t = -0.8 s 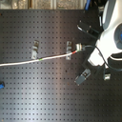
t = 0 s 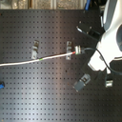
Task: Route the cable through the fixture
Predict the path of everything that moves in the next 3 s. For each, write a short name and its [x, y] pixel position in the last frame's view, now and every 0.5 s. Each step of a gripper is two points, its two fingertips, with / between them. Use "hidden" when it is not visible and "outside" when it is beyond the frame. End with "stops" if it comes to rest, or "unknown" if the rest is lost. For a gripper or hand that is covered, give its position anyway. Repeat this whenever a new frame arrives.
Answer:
white cable with red and green marks: [61, 56] [61, 56] [62, 52] [61, 51] stops
robot's right gripper: [98, 50]/[98, 49] [97, 49]/[97, 48] [98, 46]/[99, 45] [97, 47]/[98, 46] [96, 46]/[97, 45] [94, 45]/[95, 44] [93, 45]/[94, 44]

